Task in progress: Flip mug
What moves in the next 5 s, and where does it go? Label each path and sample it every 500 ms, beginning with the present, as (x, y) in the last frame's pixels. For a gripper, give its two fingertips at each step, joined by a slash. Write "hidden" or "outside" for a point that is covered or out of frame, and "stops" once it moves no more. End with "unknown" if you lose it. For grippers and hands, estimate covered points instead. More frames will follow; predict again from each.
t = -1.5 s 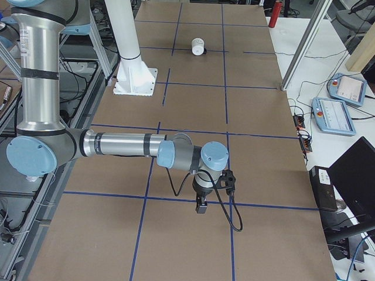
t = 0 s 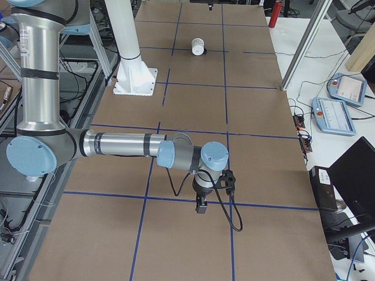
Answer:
white mug: (198, 47) (198, 47) (198, 47) (198, 47) (198, 47) (198, 47) (199, 48) (205, 53) (211, 58) (209, 65) (206, 71)
right gripper: (211, 11)/(210, 9) (208, 21)/(209, 19) (205, 31)/(207, 29) (202, 38)/(206, 36) (201, 41)/(204, 39) (201, 43)/(203, 41) (200, 45)/(201, 43) (207, 51)/(207, 49) (215, 57)/(214, 56) (214, 66)/(213, 64) (211, 75)/(210, 73)

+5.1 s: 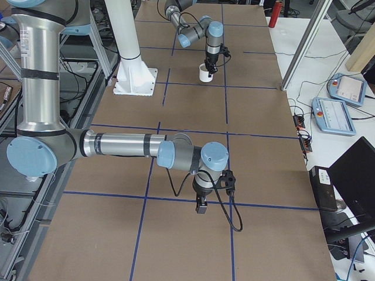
right gripper: (210, 77)/(209, 75) (209, 79)/(207, 77) (208, 81)/(206, 79) (208, 79)/(205, 76) (210, 62)/(206, 59) (214, 34)/(212, 32) (217, 16)/(216, 15) outside outside outside outside

